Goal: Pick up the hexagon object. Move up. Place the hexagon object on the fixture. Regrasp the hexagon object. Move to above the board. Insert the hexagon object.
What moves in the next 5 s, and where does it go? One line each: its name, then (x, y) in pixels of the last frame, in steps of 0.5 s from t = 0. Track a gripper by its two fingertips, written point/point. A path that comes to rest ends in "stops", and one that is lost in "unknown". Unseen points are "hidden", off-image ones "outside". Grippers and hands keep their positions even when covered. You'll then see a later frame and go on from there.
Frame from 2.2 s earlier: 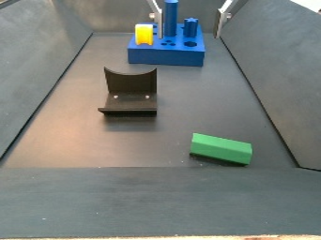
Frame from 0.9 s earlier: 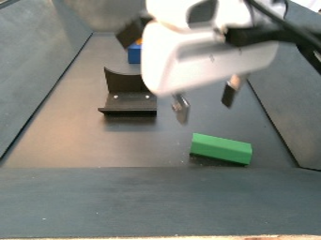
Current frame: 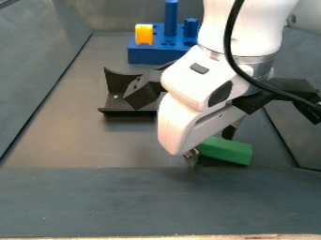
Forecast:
green hexagonal peg: (221, 149) (221, 149) (222, 145) (221, 144) (223, 143) (228, 127) (231, 115) (238, 96) (241, 69) (218, 40) (183, 24)
gripper: (194, 162)/(224, 140) (197, 161)/(224, 139) (206, 152)/(218, 142) (206, 153)/(218, 143) (207, 151)/(219, 141) (211, 136)/(223, 126) (213, 123)/(226, 113) (218, 105)/(233, 95) (226, 79)/(242, 70) (192, 49)/(210, 45) (164, 30)/(182, 30)

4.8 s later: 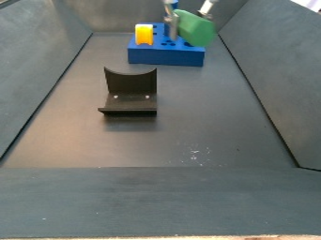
green hexagonal peg: (193, 27) (168, 19) (149, 14) (135, 18) (127, 19) (129, 26) (131, 60) (129, 83) stops
gripper: (174, 36)/(192, 35) (155, 26)/(173, 27) (139, 22)/(158, 23) (125, 24)/(144, 26) (119, 21)/(138, 22) (121, 32)/(140, 32) (122, 63)/(139, 63) (115, 83)/(144, 83) (108, 67)/(145, 67) (103, 41)/(144, 40) (105, 7)/(147, 5)

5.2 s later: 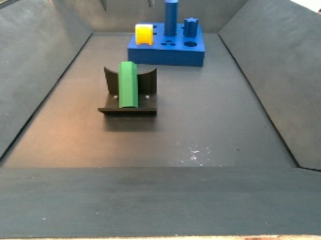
green hexagonal peg: (128, 85) (128, 85) (128, 85) (128, 85) (128, 85) (128, 85) (128, 85) (129, 85) (130, 84) (132, 84) (122, 70)
gripper: (106, 7)/(147, 4) (105, 9)/(147, 5) (105, 12)/(147, 7) (105, 10)/(149, 6) (105, 7)/(150, 5) (104, 7)/(150, 4) (112, 41)/(153, 37) (114, 67)/(152, 63) (114, 81)/(150, 79) (121, 81)/(143, 79) (112, 63)/(130, 62)

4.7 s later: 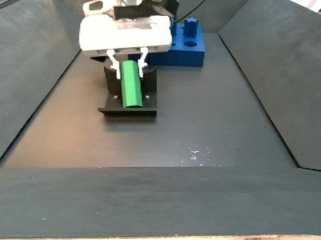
green hexagonal peg: (131, 84) (116, 61) (105, 30) hidden hidden hidden hidden hidden hidden (193, 9) (194, 17)
gripper: (122, 78)/(138, 77) (107, 53)/(126, 52) (94, 23)/(117, 21) outside outside outside outside outside outside (186, 2)/(199, 4) (184, 19)/(196, 22)

